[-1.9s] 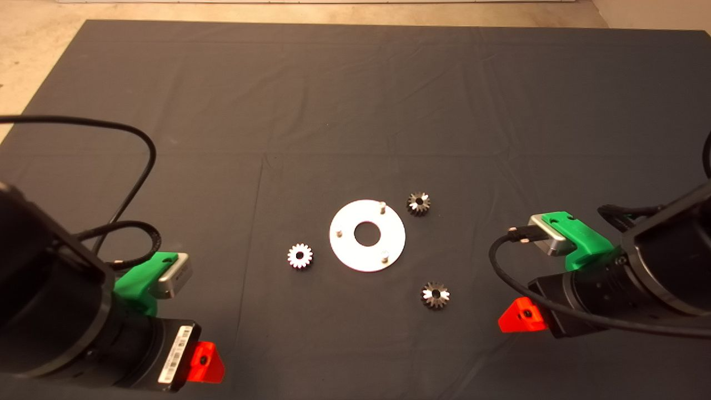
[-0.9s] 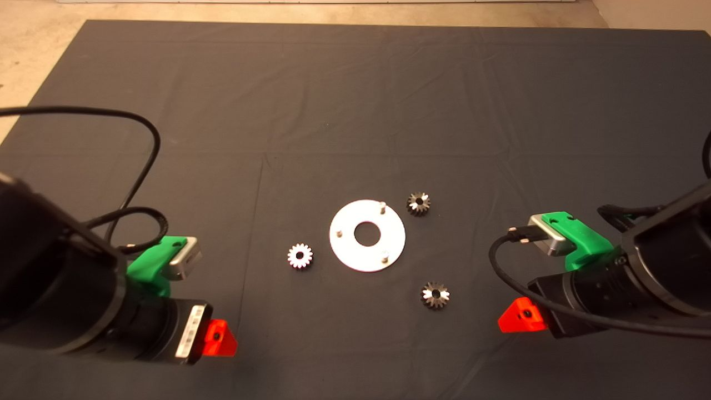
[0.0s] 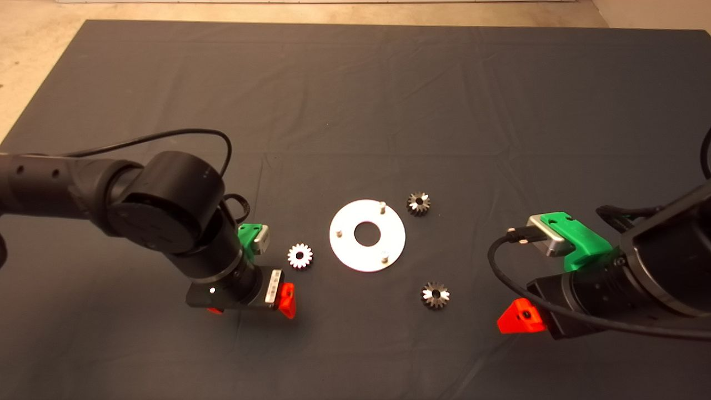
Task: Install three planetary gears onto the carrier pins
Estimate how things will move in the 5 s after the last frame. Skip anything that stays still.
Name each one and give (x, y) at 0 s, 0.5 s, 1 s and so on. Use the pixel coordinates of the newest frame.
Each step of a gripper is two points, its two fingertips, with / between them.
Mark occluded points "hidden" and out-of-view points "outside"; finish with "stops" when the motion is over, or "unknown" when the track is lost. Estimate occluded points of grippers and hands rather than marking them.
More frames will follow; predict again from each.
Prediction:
robot's left gripper: (225, 313)/(286, 312) (240, 293)/(297, 292) (263, 277)/(316, 277) (261, 269)/(313, 270) (265, 259)/(315, 257) (270, 254)/(319, 251) (272, 255)/(317, 253) (278, 259)/(318, 257) (281, 262)/(317, 260) stops

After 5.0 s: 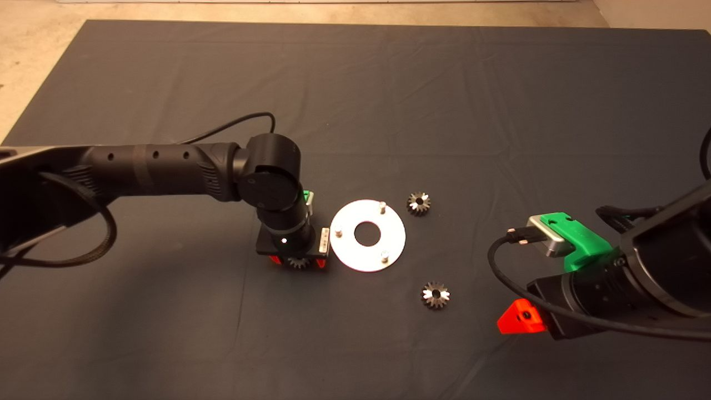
small silver gear: (300, 257) (300, 257) (300, 257) (300, 257) (300, 257) (299, 257) (296, 257) (300, 250) (305, 240) (316, 236) (316, 237)
robot's left gripper: (285, 260)/(318, 260) (289, 259)/(322, 260) (290, 259)/(317, 259) (291, 258)/(313, 259) (292, 258)/(311, 259) (292, 258)/(310, 258) (290, 258)/(307, 257) (282, 243)/(299, 243) (289, 241)/(305, 241) (310, 235)/(327, 236) (310, 235)/(326, 236)

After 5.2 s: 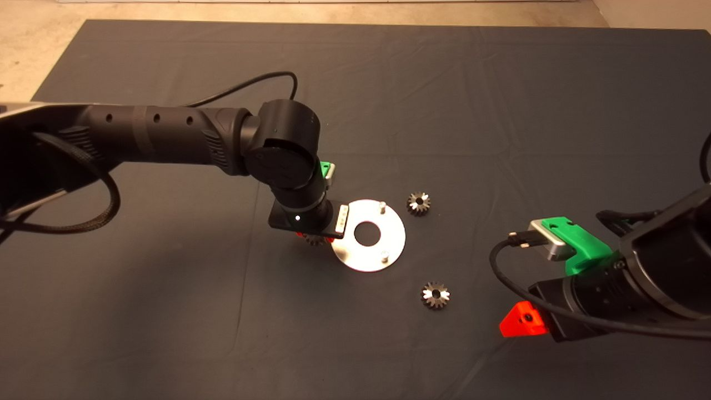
small silver gear: (315, 237) (315, 232) (333, 228) (332, 228) (330, 228) (331, 228) (337, 231) stops
robot's left gripper: (310, 234)/(326, 236) (308, 230)/(324, 233) (325, 226)/(341, 229) (321, 221)/(337, 222) (320, 222)/(336, 221) (323, 228)/(340, 227) (329, 229)/(345, 229) stops

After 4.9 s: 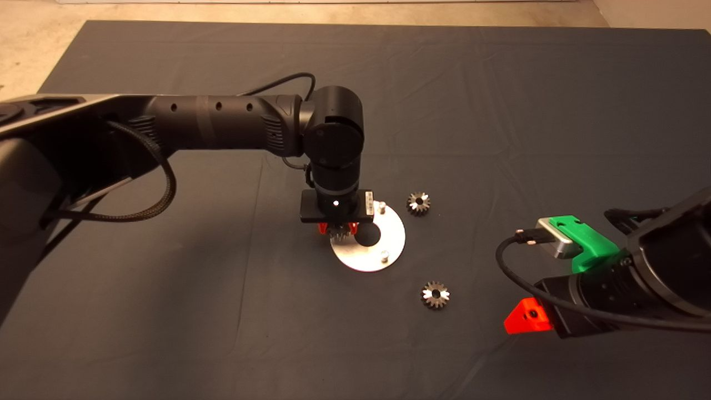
robot's right gripper: (510, 325)/(578, 317) (510, 325)/(578, 317) (510, 324)/(578, 317) (522, 317)/(592, 316) (528, 314)/(598, 315) stops

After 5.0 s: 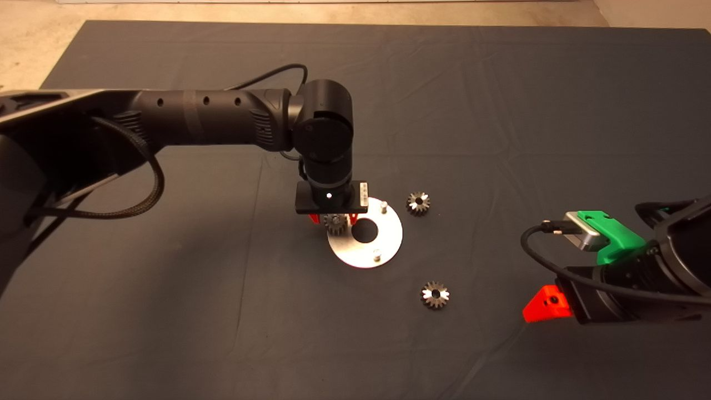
robot's left gripper: (321, 220)/(348, 218) (292, 219)/(322, 217) (250, 249)/(289, 249) (216, 277)/(264, 277) (210, 288)/(260, 290) (208, 289)/(257, 290) (202, 287)/(252, 287) (201, 285)/(251, 286) (200, 284)/(250, 285) (192, 284)/(243, 285) (191, 283)/(242, 284)
robot's right gripper: (529, 313)/(599, 314) (528, 314)/(599, 314) (516, 308)/(582, 306) (478, 309)/(538, 301) (457, 312)/(512, 299) (447, 316)/(495, 296) (440, 317)/(482, 291) (427, 316)/(466, 288) (421, 309)/(460, 281) stops

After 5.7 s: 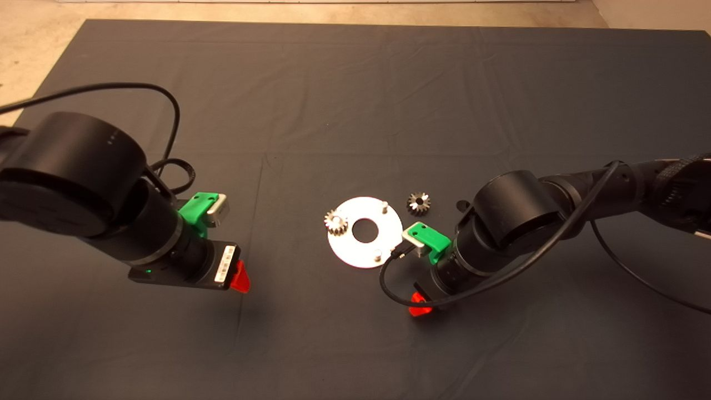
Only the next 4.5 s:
robot's left gripper: (191, 283)/(241, 284) (187, 283)/(238, 283) (184, 283)/(234, 283) (183, 283)/(234, 284) (182, 284)/(233, 285) stops
robot's right gripper: (413, 307)/(445, 281) (415, 312)/(443, 288) (418, 313)/(443, 291) (427, 309)/(451, 289) (429, 307)/(451, 290) (430, 307)/(450, 290) (429, 308)/(448, 292) (423, 305)/(442, 290) stops

